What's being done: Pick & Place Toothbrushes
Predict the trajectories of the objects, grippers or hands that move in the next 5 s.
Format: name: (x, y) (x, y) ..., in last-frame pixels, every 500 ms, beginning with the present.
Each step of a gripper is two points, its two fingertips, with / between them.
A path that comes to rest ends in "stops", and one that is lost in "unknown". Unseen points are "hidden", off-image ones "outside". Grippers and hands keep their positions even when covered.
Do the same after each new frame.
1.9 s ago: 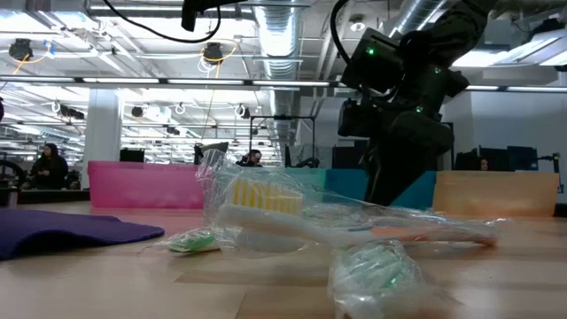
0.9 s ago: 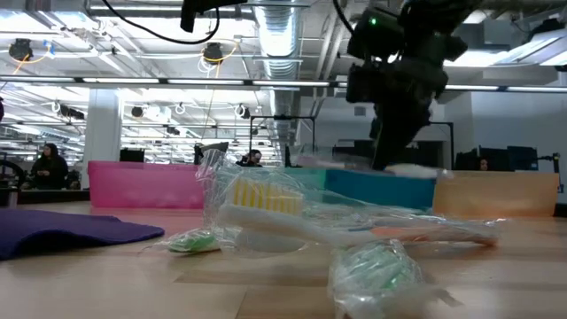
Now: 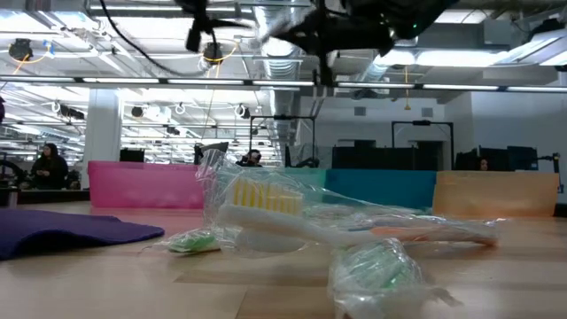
wrapped white toothbrush: (271, 30) (270, 35) (269, 39) (269, 54) (275, 110) (280, 167) hidden hidden hidden hidden hidden
pink plastic bin: (152, 185) (152, 185) (152, 185) (152, 185) (152, 185) (152, 185) (147, 185) (142, 185) stops
mint green plastic bin: (270, 188) (270, 188) (270, 188) (270, 188) (270, 188) (270, 188) (265, 188) (259, 188) (254, 188) stops
robot's left gripper: (251, 25)/outside (257, 46)/(264, 24) (275, 37)/(275, 36) (271, 64)/(271, 63) (290, 134)/(290, 133) (288, 172)/(289, 172) (274, 185)/(275, 184) (274, 185)/(276, 184) (275, 182)/(290, 170) (276, 149)/(293, 133) (276, 56)/(285, 36)
robot's right gripper: (274, 36)/(274, 37) (265, 26)/(265, 26) (268, 23)/(268, 27) (284, 0)/(280, 34) outside outside outside outside outside outside outside

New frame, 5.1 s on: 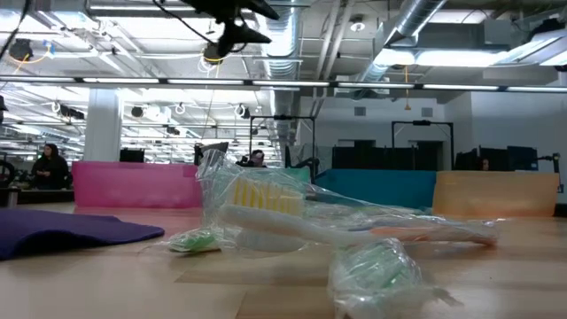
robot's left gripper: (272, 43)/(279, 22) (217, 59)/(223, 35) (210, 36)/(211, 6) (211, 34)/(212, 3) (212, 33)/(213, 3) stops
robot's right gripper: outside outside outside outside (286, 33)/(314, 70) (277, 104)/(310, 131) (312, 135)/(314, 137) (321, 180)/(321, 180) (318, 176)/(318, 176) (324, 199)/(324, 199) (317, 197)/(317, 197)

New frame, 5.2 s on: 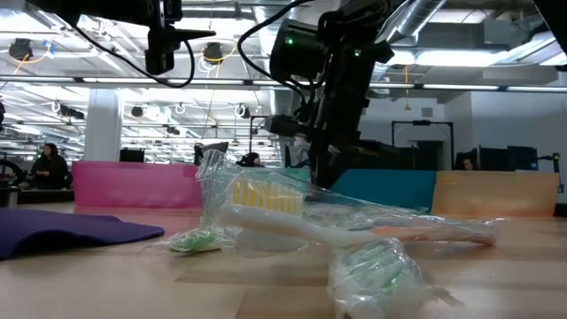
wrapped light green toothbrush: (341, 214) (341, 214) (341, 214) (341, 214) (347, 214) (385, 215) (442, 219) (447, 219) stops
wrapped orange toothbrush with yellow bristles: (346, 223) (346, 223) (346, 223) (346, 223) (346, 223) (346, 223) (355, 227) stops
wrapped green toothbrush with green bristles: (377, 276) (377, 276) (377, 276) (377, 276) (377, 276) (354, 276) (305, 261) stops
wrapped blue toothbrush: (359, 226) (359, 226) (359, 226) (359, 226) (359, 226) (370, 226) (417, 227) stops
robot's right gripper: (317, 197)/(317, 197) (317, 199)/(317, 199) (318, 200)/(318, 200) (320, 202)/(320, 202) (329, 204)/(329, 204) (367, 210)/(367, 210) (403, 201)/(403, 201) (362, 109)/(362, 109) (382, 105)/(385, 107) (414, 116)/(415, 116) (378, 117)/(378, 117)

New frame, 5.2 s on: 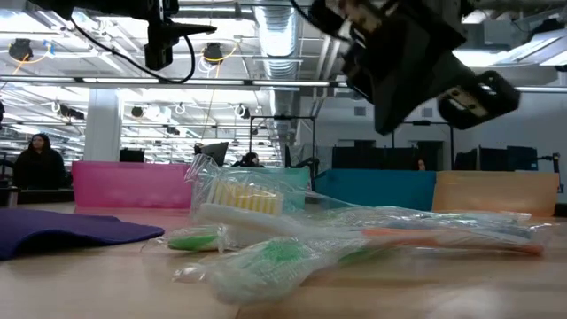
robot's left gripper: (216, 28)/outside (217, 26)/outside (218, 26)/outside (223, 41)/(227, 12) (225, 52)/(231, 25) (231, 31)/(233, 0) outside outside outside outside outside
robot's right gripper: (386, 126)/(386, 126) (354, 137)/(354, 137) (416, 112)/(416, 113) (453, 94)/(452, 94) (483, 173)/(475, 176) (484, 166)/(500, 168) (440, 184)/(454, 182) (433, 200)/(447, 197) (388, 185)/(403, 185) (337, 172)/(349, 176) (349, 176)/(369, 179)

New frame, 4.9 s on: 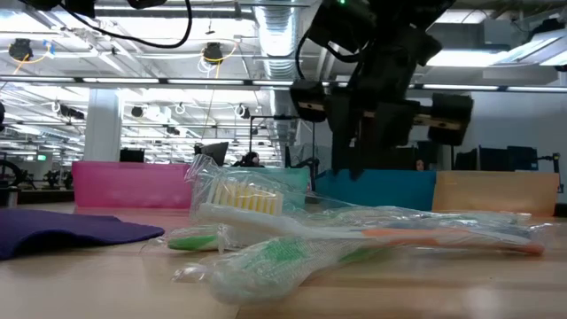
wrapped light green toothbrush: (447, 219) (447, 219) (449, 219) (455, 220) (464, 219) (470, 218) stops
wrapped orange toothbrush with yellow bristles: (357, 227) (357, 227) (357, 227) (359, 227) (376, 233) (386, 237) stops
wrapped green toothbrush with green bristles: (303, 260) (303, 260) (302, 259) (299, 259) (292, 253) (288, 250) (288, 250) (288, 250) (289, 249) stops
wrapped blue toothbrush: (420, 227) (420, 227) (421, 227) (424, 228) (442, 232) (452, 234) stops
robot's right gripper: (338, 171)/(352, 175) (417, 182)/(474, 175) (410, 203)/(462, 201) (428, 224)/(485, 222) (447, 227)/(457, 227) (461, 225)/(461, 225) (464, 218)/(465, 218) (455, 219)/(490, 218) (423, 226)/(472, 228) (467, 237)/(471, 237) (477, 224)/(478, 224)

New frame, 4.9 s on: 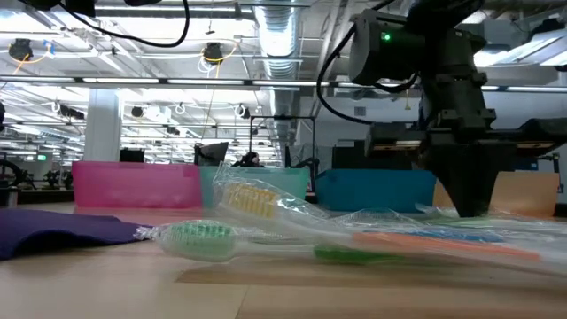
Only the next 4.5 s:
wrapped light green toothbrush: (472, 215) (442, 170) (423, 120) (428, 112) (443, 152) hidden hidden hidden hidden hidden
robot's left gripper: outside outside outside outside outside (231, 9)/outside (232, 11)/outside (232, 11)/outside outside outside
robot's right gripper: (476, 228)/(477, 228) (429, 184)/(429, 185) (385, 113)/(385, 113) (428, 107)/(428, 107) (450, 168)/(450, 168) (455, 194)/(455, 194) (449, 202)/(450, 202) (440, 197)/(458, 197) (402, 122)/(420, 130) (391, 27)/(403, 45)

